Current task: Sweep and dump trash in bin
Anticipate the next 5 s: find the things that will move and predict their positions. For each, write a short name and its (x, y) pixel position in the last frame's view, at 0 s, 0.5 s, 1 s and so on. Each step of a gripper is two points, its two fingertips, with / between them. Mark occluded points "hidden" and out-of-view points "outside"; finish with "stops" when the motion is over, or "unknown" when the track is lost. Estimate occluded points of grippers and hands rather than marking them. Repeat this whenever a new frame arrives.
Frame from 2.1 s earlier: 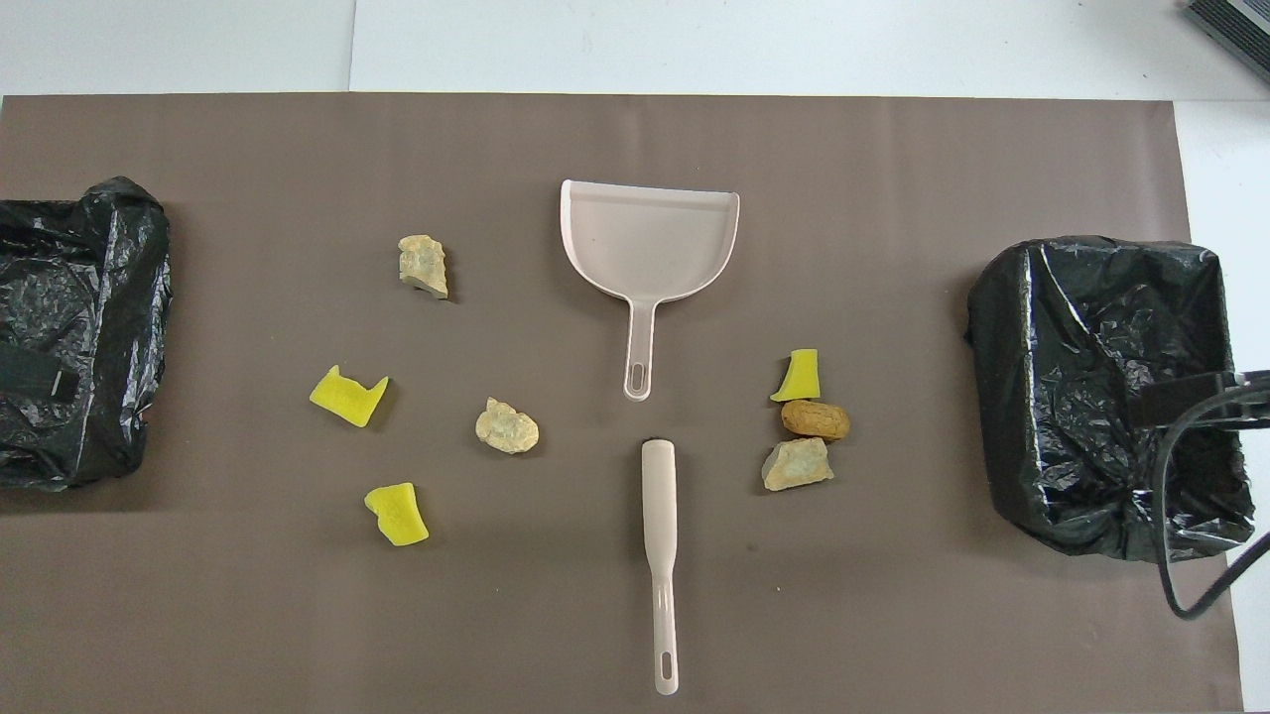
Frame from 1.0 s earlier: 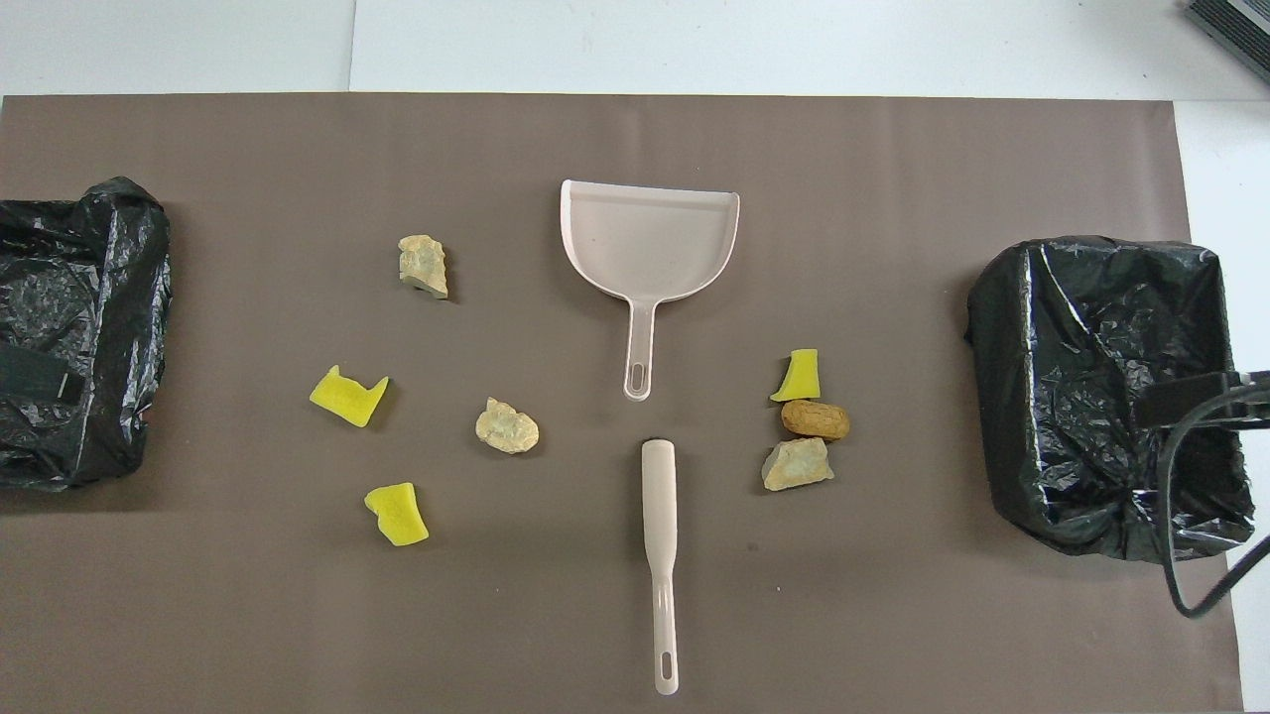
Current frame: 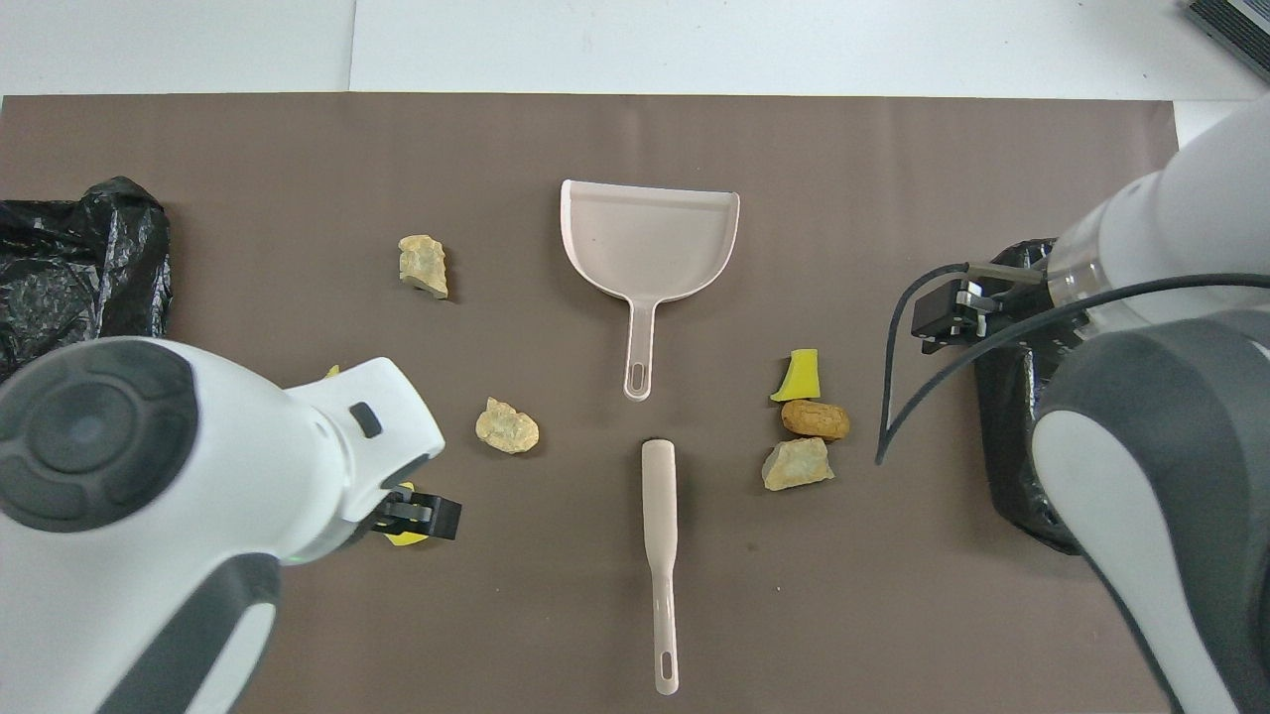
pale pink dustpan: (647, 262) (647, 262) (647, 262) (647, 262) (647, 262) (647, 262) (652, 262) (663, 253) (671, 232) (699, 300) (667, 391)
pale pink hand brush: (661, 561) (661, 561) (661, 561) (661, 561) (661, 561) (653, 561) (612, 556) (527, 542) (444, 518) (400, 409) (394, 274)
rounded beige chunk: (506, 426) (506, 426) (506, 426) (506, 426) (506, 426) (506, 426) (506, 426) (485, 425) (405, 417) stops
robot's left gripper: (420, 514)/(316, 495) (600, 590)/(511, 573) (700, 615)/(623, 604) (698, 616)/(624, 605) (695, 625)/(638, 618) (666, 636)/(644, 634) (617, 655)/(595, 654) (544, 599)/(522, 603) (475, 592)/(451, 599) (436, 469)/(414, 479) (424, 302)/(407, 315)
robot's right gripper: (1038, 364)/(931, 343) (932, 338)/(836, 318) (831, 331)/(744, 308) (720, 353)/(641, 334) (680, 357)/(606, 342) (682, 359)/(611, 346) (670, 356)/(614, 346) (660, 347)/(635, 345) (748, 316)/(719, 324) (822, 401)/(800, 425) (795, 430)/(787, 457)

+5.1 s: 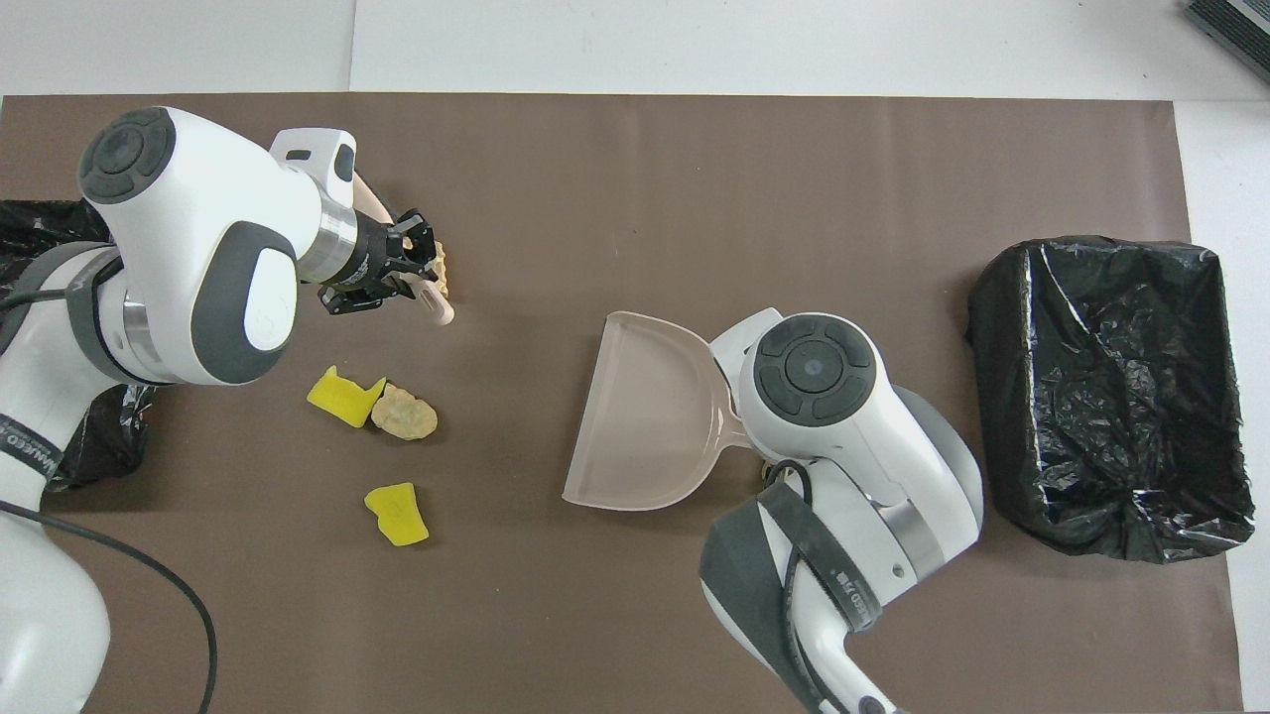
pale pink dustpan: (659, 415) (610, 446) (614, 450) (615, 450) (614, 451) (604, 459) (595, 466) stops
pale pink hand brush: (393, 238) (448, 226) (469, 310) (472, 399) (443, 442) (349, 458) (266, 470) (328, 443) (427, 456) (495, 487) (468, 533)
notched yellow sponge piece: (345, 395) (345, 395) (345, 395) hidden hidden hidden (319, 409) (369, 390) (466, 407) (544, 439) (554, 450)
angular beige chunk: (423, 266) hidden hidden hidden hidden hidden (393, 385) (417, 388) (499, 420) (579, 461) (599, 477)
rounded beige chunk: (405, 413) (405, 413) (405, 413) hidden hidden hidden (399, 429) (405, 436) (470, 462) (552, 505) (579, 524)
robot's left gripper: (429, 274)/(412, 288) (492, 253)/(479, 268) (515, 326)/(502, 342) (537, 434)/(523, 450) (517, 481)/(499, 499) (382, 522)/(360, 535) (290, 532)/(266, 540) (316, 504)/(294, 504) (415, 520)/(394, 514) (499, 562)/(479, 555) (477, 595)/(453, 594)
robot's right gripper: (787, 428)/(781, 455) (728, 448)/(724, 474) (730, 461)/(725, 487) (730, 461)/(725, 487) (730, 461)/(725, 487) (727, 462)/(722, 488) (711, 485)/(704, 511) stops

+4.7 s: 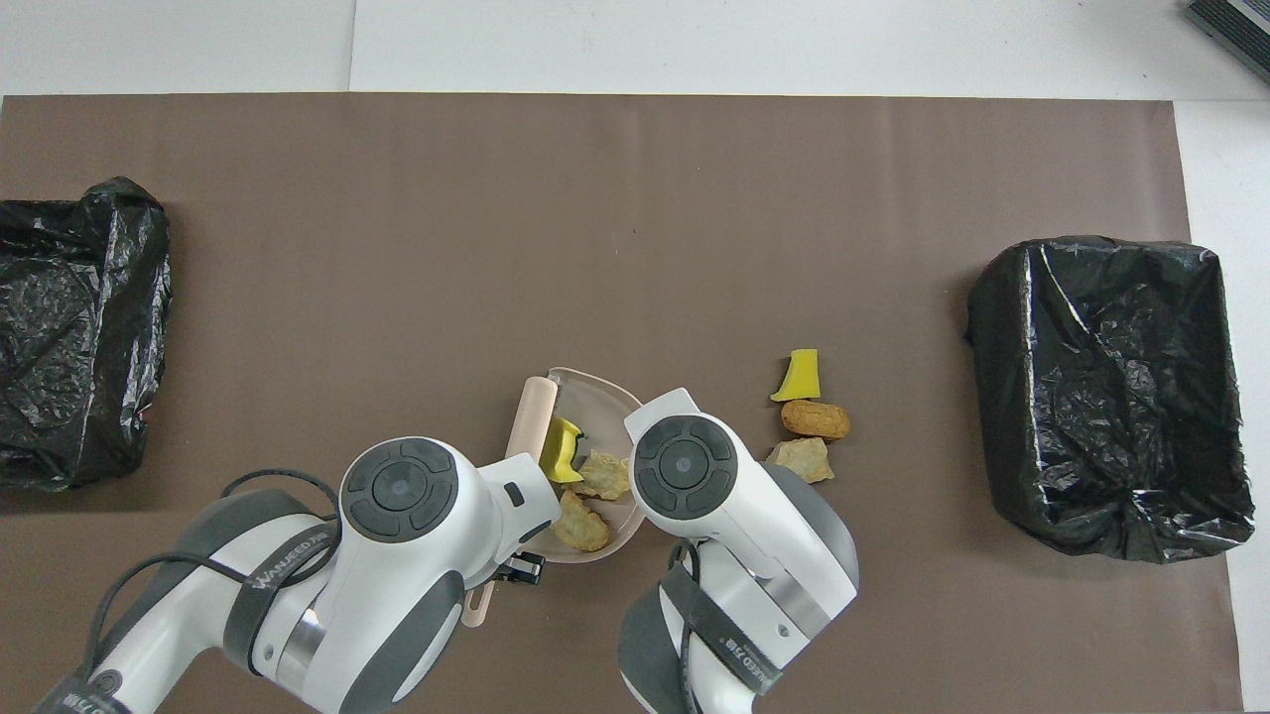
pale pink dustpan: (593, 468) (593, 472) (594, 475) (598, 478) (601, 480) (601, 480) (601, 480) (605, 478) (661, 441) (722, 405) (919, 360)
pale pink hand brush: (510, 498) (441, 557) (386, 584) (407, 544) (445, 505) (527, 523) (520, 587) (503, 613) (521, 624) (539, 636) (582, 658)
notched yellow sponge piece: (563, 450) (548, 450) (548, 453) (549, 458) (552, 460) (569, 442) (569, 480) (573, 478) (626, 442) (684, 407) (871, 362)
blocky yellow sponge piece: hidden hidden (404, 508) (429, 488) (478, 459) (613, 431) (609, 432) (613, 430) (674, 394) (740, 357) (930, 310)
angular beige chunk: (601, 476) (597, 478) (598, 481) (601, 484) (605, 486) (621, 489) (619, 500) (623, 498) (678, 466) (740, 435) (935, 398)
rounded beige chunk: (579, 524) (579, 524) (583, 528) (588, 530) (592, 531) (596, 526) (587, 535) (589, 533) (640, 501) (696, 468) (885, 427)
robot's left gripper: (501, 568)/(479, 562) (457, 626)/(432, 629) (391, 671)/(366, 682) (393, 631)/(371, 644) (472, 562)/(451, 568) (545, 589)/(523, 589) (529, 661)/(506, 662) (522, 689)/(498, 693) (532, 703)/(508, 708) outside outside
robot's right gripper: (712, 488)/(705, 514) (712, 488)/(706, 514) (714, 483)/(710, 509) (716, 480)/(712, 506) (719, 483)/(716, 509) (719, 482)/(717, 509) (720, 482)/(717, 509) (720, 482)/(716, 508) (755, 464)/(751, 491) (861, 428)/(855, 457) (1080, 400)/(1073, 431)

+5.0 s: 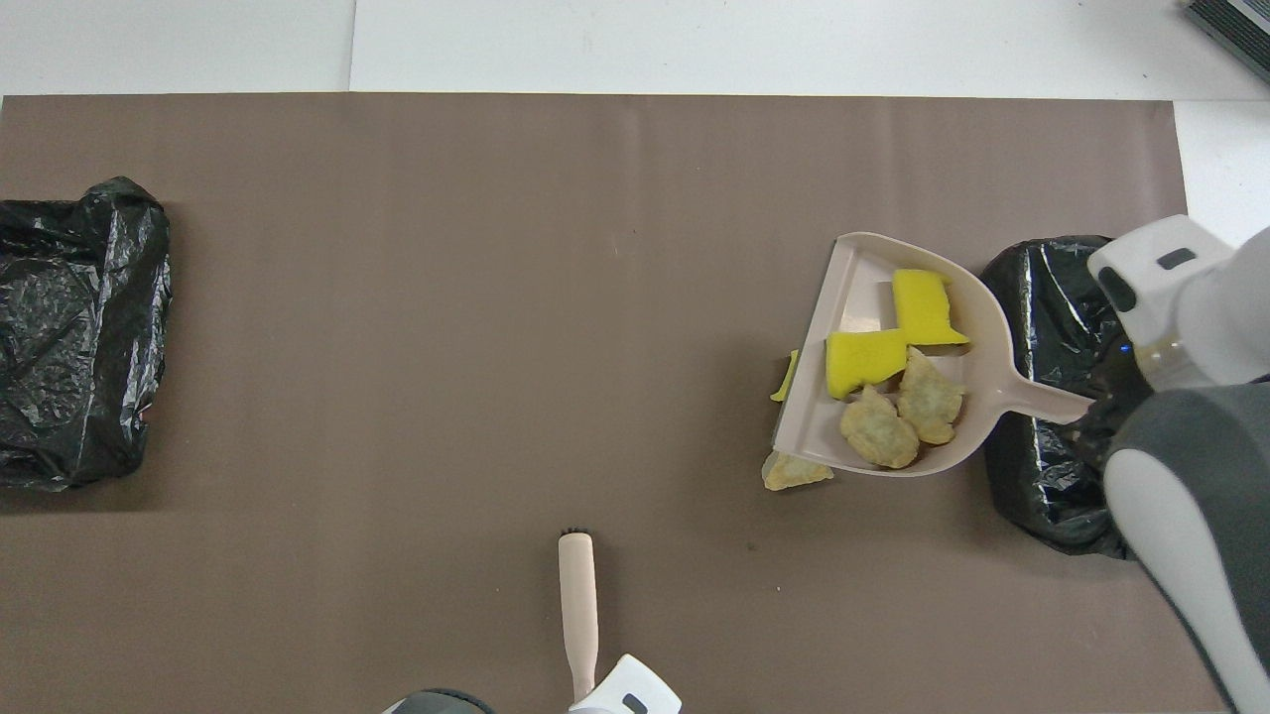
pale pink dustpan: (913, 359) (1138, 400) (1211, 401) (1251, 403) (1252, 409) (1257, 415) (1260, 428) (1262, 461) (1238, 465) (1129, 373) (967, 299)
notched yellow sponge piece: (865, 361) (1087, 398) (1165, 395) (1163, 405) (1155, 409) (1148, 415) (1143, 416) (1141, 413) (1144, 413) (1148, 414) hidden
blocky yellow sponge piece: (925, 309) (1140, 343) (1207, 336) (1228, 341) (1206, 358) (1184, 377) (1172, 383) (1160, 375) (1168, 379) hidden hidden
angular beige chunk: (929, 397) (1162, 432) (1228, 416) (1239, 412) (1152, 434) (1127, 440) (1125, 440) (1125, 440) (1125, 440) (1125, 440) hidden
rounded beige chunk: (879, 426) (1112, 466) (1188, 464) (1231, 466) (1153, 471) (1135, 472) (1135, 472) (1135, 472) (1135, 472) (1135, 472) hidden
robot's left gripper: outside outside (622, 708)/(558, 711) (596, 590)/(509, 589) (442, 450)/(344, 443) (250, 418)/(127, 409) (218, 387)/(91, 380) (190, 386)/(62, 381) (139, 378)/(13, 368) (134, 368)/(7, 359) (136, 366)/(9, 356)
robot's right gripper: (1072, 400)/(1065, 431) outside outside outside outside outside outside outside outside outside (1041, 426)/(1008, 437)

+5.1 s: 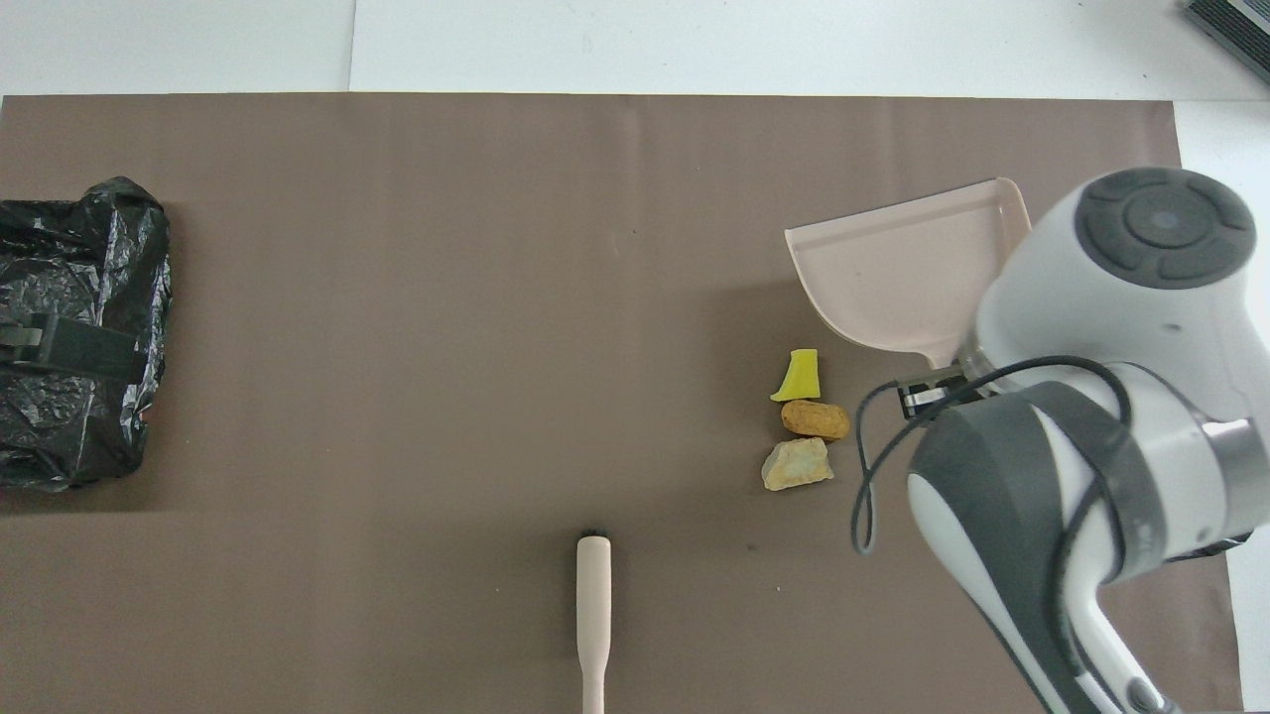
pale pink dustpan: (923, 284) (748, 248) (595, 306) (601, 288) (600, 286) (599, 295) stops
robot's left gripper: (131, 367)/(4, 356) (108, 366)/outside (116, 368)/outside (105, 371)/outside (112, 376)/outside (112, 360)/outside (129, 329)/(5, 315) (342, 290)/(239, 271) (529, 307)/(441, 293) (605, 349)/(531, 337) (631, 363)/(560, 355)
robot's right gripper: (975, 412)/(941, 418) (769, 365)/(740, 362) (591, 413)/(565, 410) (597, 391)/(572, 388) (600, 390)/(575, 388) (607, 399)/(580, 398) (680, 372)/(601, 367) (718, 483)/(624, 479) (679, 683)/(593, 676) outside outside

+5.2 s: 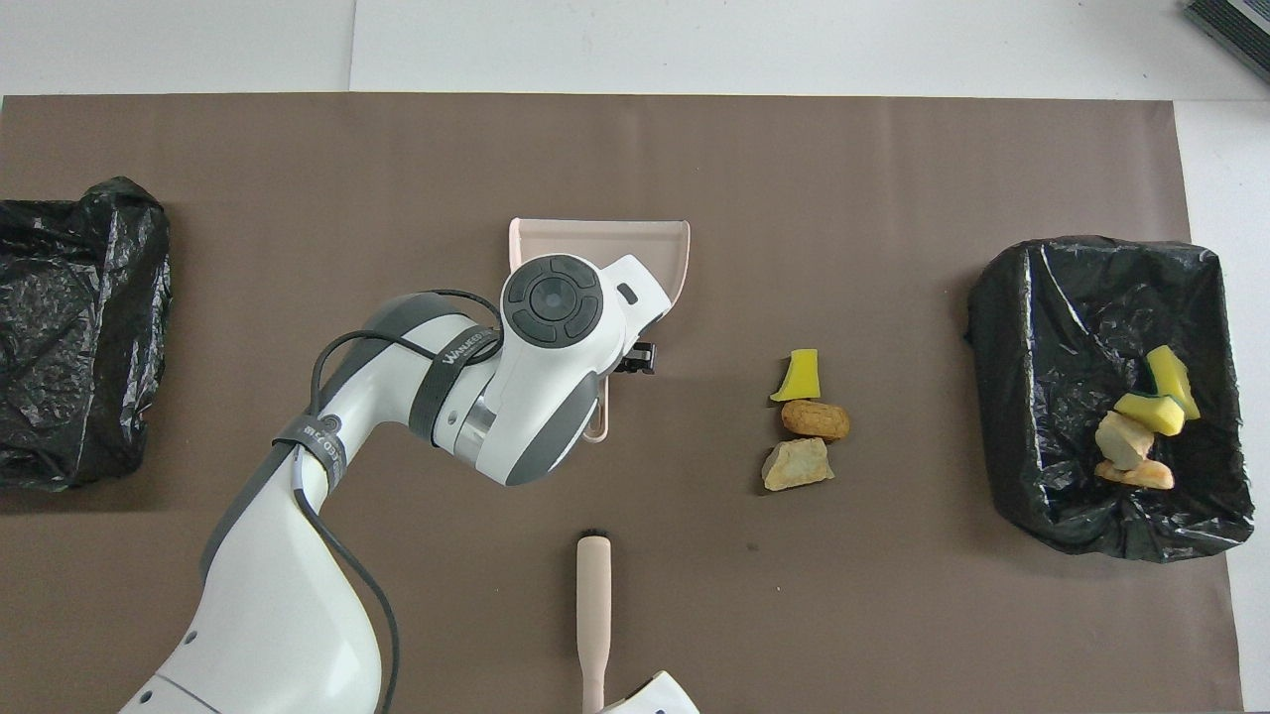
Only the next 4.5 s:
pale pink dustpan: (599, 298) (601, 292) (582, 290) (567, 302) (564, 349) (570, 392) (612, 421) (635, 435) (641, 447) (637, 457)
pale pink hand brush: (593, 653) (593, 653) (601, 654) (624, 650) (692, 634) (773, 585) (858, 460) (855, 459) (782, 503) (706, 508)
small flared yellow sponge piece: (798, 377) (798, 377) (798, 377) (798, 377) (798, 377) (798, 377) (798, 377) (783, 386) (717, 418) hidden
brown oval nugget: (816, 418) (816, 418) (816, 418) (816, 418) (816, 418) (816, 418) (816, 418) (796, 428) (725, 467) hidden
pale beige wedge chunk: (798, 464) (798, 464) (798, 464) (798, 464) (798, 464) (798, 464) (798, 464) (783, 480) (750, 516) (702, 520)
robot's left gripper: (628, 362)/(562, 355) (603, 361)/(578, 358) (540, 366)/(516, 355) (499, 355)/(481, 336) (473, 372)/(464, 347) (493, 420)/(488, 394) (539, 445)/(536, 419) (556, 456)/(554, 430) (557, 469)/(555, 444) (549, 476)/(546, 451)
robot's right gripper: outside outside outside outside outside (791, 675)/(765, 674) (926, 478)/(901, 483) (896, 518)/(874, 523) (808, 566)/(787, 571) (725, 581)/(705, 587)

